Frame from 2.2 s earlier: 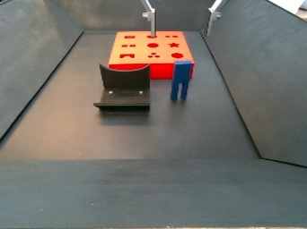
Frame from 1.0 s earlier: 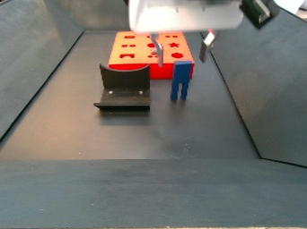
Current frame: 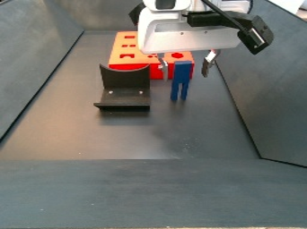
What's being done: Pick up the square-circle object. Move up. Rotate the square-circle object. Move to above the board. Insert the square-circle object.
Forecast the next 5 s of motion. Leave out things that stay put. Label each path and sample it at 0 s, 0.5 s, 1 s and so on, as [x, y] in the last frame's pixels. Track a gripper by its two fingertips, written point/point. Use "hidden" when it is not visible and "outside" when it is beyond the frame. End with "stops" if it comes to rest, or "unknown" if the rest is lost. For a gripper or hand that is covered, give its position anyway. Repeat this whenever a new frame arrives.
blue two-pronged square-circle peg: [181, 79] [181, 79] [181, 79] [182, 78] [182, 78] [184, 65] [189, 45] [196, 19] [200, 3] stops
gripper: [168, 79]/[201, 75] [168, 80]/[201, 77] [167, 80]/[201, 76] [176, 78]/[191, 76] [177, 78]/[192, 77] [174, 71]/[190, 71] [179, 49]/[196, 49] [188, 16]/[206, 16] outside outside outside/[212, 1]

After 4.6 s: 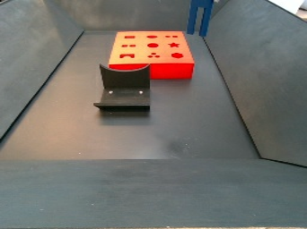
blue two-pronged square-circle peg: [201, 4] [202, 4] [202, 4] [202, 4] [202, 5] [202, 5] [202, 5] [202, 5] [203, 6] [203, 13] [198, 40]
gripper: outside/[212, 0] outside/[212, 1] outside/[210, 1] outside/[206, 1] outside/[203, 0] outside/[199, 0] outside outside outside [212, 8]/[193, 8] [205, 40]/[188, 41]

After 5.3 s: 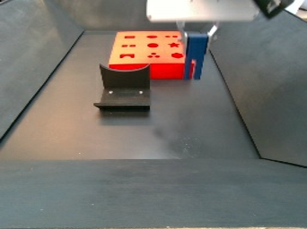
blue two-pronged square-circle peg: [195, 54] [192, 73] [191, 76] stops
gripper: [203, 54]/[186, 54] [199, 72]/[184, 72] [204, 74]/[177, 74] [210, 60]/[174, 60] [214, 45]/[177, 47] [210, 43]/[180, 50] [205, 41]/[185, 53] [200, 40]/[191, 54] [193, 39]/[199, 55] [188, 39]/[205, 55] [183, 40]/[211, 54]

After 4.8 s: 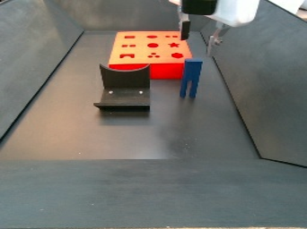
blue two-pronged square-circle peg: [191, 76] [191, 76] [191, 76] [191, 76] [191, 76] [191, 75] [191, 64] [191, 37] [191, 6] hidden hidden
gripper: [185, 40]/[208, 54] [180, 41]/[213, 52] [178, 44]/[215, 50] [177, 46]/[215, 48] [177, 57]/[213, 57] [175, 76]/[209, 76] [182, 66]/[197, 67] [181, 39]/[198, 40] [181, 6]/[200, 7] outside outside

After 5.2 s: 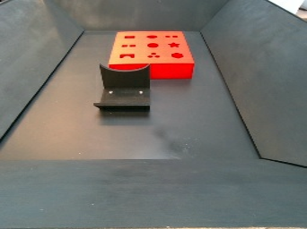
blue two-pronged square-circle peg: hidden hidden hidden hidden [172, 2] [172, 11] [172, 17] [170, 18] [169, 19] [172, 19] [171, 20]
gripper: outside outside outside outside outside [165, 11]/[177, 11] [166, 19]/[177, 18] [165, 19]/[176, 18] [163, 19]/[174, 19] [164, 19]/[175, 19] [167, 20]/[178, 20]

